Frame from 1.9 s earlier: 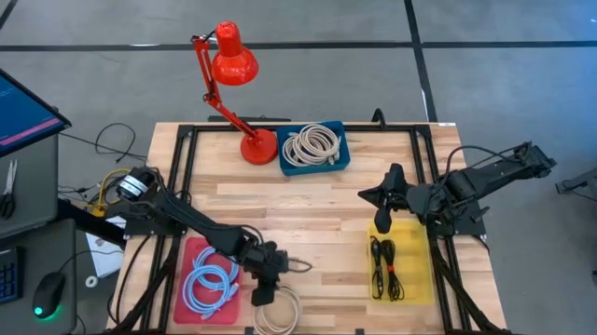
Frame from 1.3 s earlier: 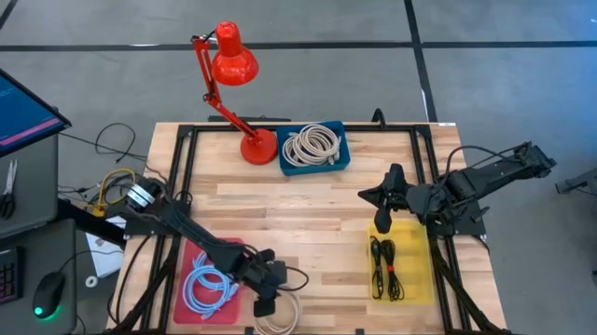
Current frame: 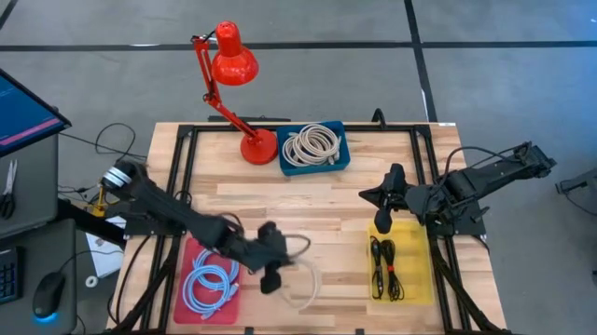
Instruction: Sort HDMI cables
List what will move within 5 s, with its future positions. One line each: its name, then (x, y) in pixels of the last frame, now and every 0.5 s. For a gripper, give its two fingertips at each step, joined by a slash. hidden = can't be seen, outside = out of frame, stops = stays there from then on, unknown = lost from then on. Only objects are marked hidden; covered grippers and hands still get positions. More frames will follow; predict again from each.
coiled beige cable: (297, 283) (301, 235) (306, 187) (311, 140) (310, 138) (313, 141) stops
robot's left gripper: (293, 264)/(293, 265) (295, 201)/(295, 202) (297, 140)/(297, 141) (299, 128)/(299, 129) (298, 127)/(299, 128) (298, 127)/(300, 129) (300, 123)/(303, 127) (303, 128)/(306, 133) (289, 173)/(289, 173) (252, 182)/(252, 182) (262, 174)/(262, 175)
robot's right gripper: (359, 194)/(359, 194) (359, 194)/(359, 194) (359, 188)/(359, 188) (359, 176)/(359, 176) (361, 174)/(361, 174) (362, 175)/(362, 175) (362, 175)/(362, 175) (359, 175)/(359, 175) (359, 185)/(359, 185) (373, 192)/(373, 192) (372, 183)/(372, 183)

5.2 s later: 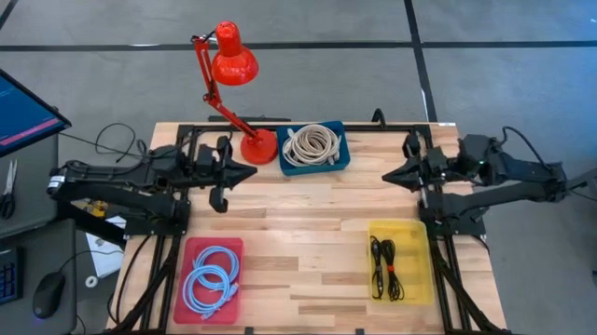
robot's left gripper: (258, 170)/(258, 170) (228, 166)/(228, 166) (209, 166)/(209, 166) (212, 165)/(212, 165) (232, 181)/(232, 182) (235, 184)/(235, 184) (238, 184)/(238, 184) stops
robot's right gripper: (381, 180)/(381, 180) (392, 181)/(392, 181) (415, 176)/(415, 176) (407, 180)/(407, 180) (389, 190)/(389, 190) (375, 196)/(375, 196) (374, 190)/(374, 190) stops

